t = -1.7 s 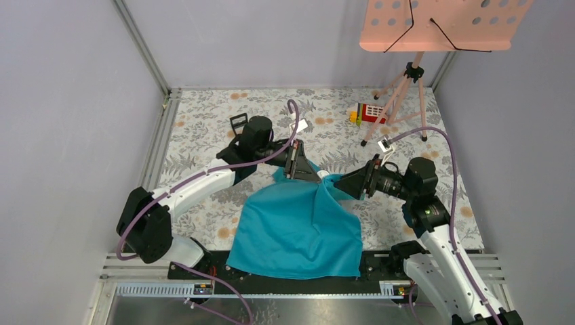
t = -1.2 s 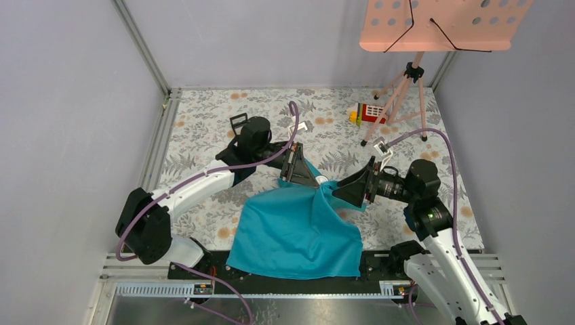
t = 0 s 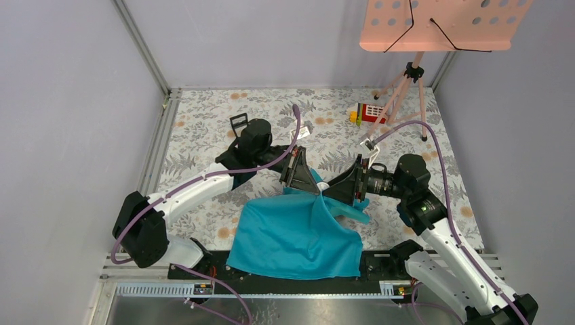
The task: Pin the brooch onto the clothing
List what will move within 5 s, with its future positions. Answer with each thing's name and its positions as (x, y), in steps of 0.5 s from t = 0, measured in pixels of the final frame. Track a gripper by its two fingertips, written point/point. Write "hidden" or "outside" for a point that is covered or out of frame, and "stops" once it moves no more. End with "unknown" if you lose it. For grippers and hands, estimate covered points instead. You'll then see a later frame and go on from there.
round dark blue brooch: (323, 186) (323, 186) (323, 185) (322, 184) (322, 183) (322, 181) (325, 187) (329, 212) (327, 271) stops
robot's left gripper: (320, 192)/(320, 192) (320, 192)/(320, 192) (321, 191)/(321, 191) (321, 190)/(321, 191) (321, 190)/(321, 190) (321, 188)/(322, 188) (322, 187)/(322, 187) (327, 216)/(327, 217) (322, 216)/(336, 242) (292, 170)/(315, 180) (299, 163)/(321, 173)
robot's right gripper: (323, 192)/(325, 184) (322, 190)/(324, 185) (323, 187)/(324, 185) (322, 186)/(324, 185) (322, 185)/(323, 184) (324, 182)/(325, 182) (326, 182)/(329, 181) (350, 175)/(368, 173) (355, 196)/(375, 200) (352, 209)/(370, 215) (350, 216)/(367, 223)

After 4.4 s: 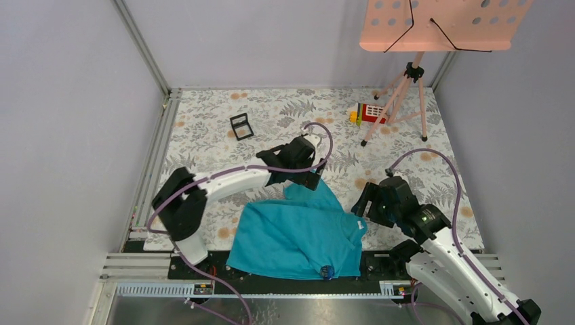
teal T-shirt: (297, 234) (297, 234) (297, 234) (297, 234) (297, 214) (294, 219) (294, 221) (294, 221) (293, 220) (293, 179) (293, 147)
round dark blue brooch: (327, 271) (327, 271) (327, 271) (328, 270) (336, 216) (327, 209) (325, 208) (325, 208) (324, 207) (342, 147) (364, 153)
robot's left gripper: (294, 172)/(317, 183) (299, 162)/(322, 171) (304, 172)/(319, 178) (308, 173)/(309, 173) (241, 147)/(242, 147) (219, 163)/(220, 163) (219, 165)/(219, 165) (217, 165)/(218, 164) (215, 165)/(216, 164) (190, 127)/(191, 127) (153, 110)/(154, 110)
robot's right gripper: (352, 209)/(371, 216) (350, 216)/(368, 223) (348, 215)/(364, 223) (353, 217)/(353, 217) (328, 152)/(329, 152) (326, 166)/(344, 166) (338, 182)/(350, 184) (326, 176)/(335, 177) (326, 174)/(326, 174) (360, 107)/(360, 107) (409, 110)/(409, 110)

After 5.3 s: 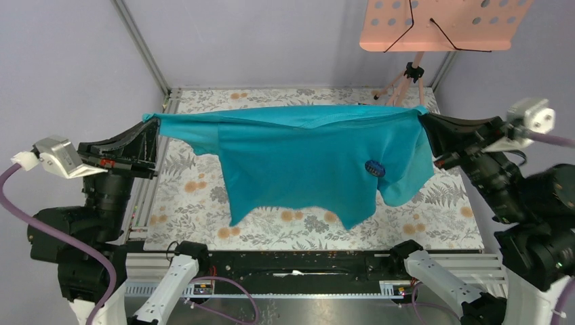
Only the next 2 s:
teal T-shirt: (298, 159) (303, 178) (307, 194) stops
round dark blue brooch: (375, 168) (357, 165) (342, 163) stops
robot's left gripper: (156, 113)/(157, 113) (220, 118)/(223, 117) (212, 126)/(234, 115) (179, 145)/(203, 132) (144, 163)/(174, 149)
robot's right gripper: (420, 108)/(420, 108) (351, 107)/(353, 107) (337, 115)/(360, 109) (375, 141)/(402, 143) (403, 149)/(432, 156)

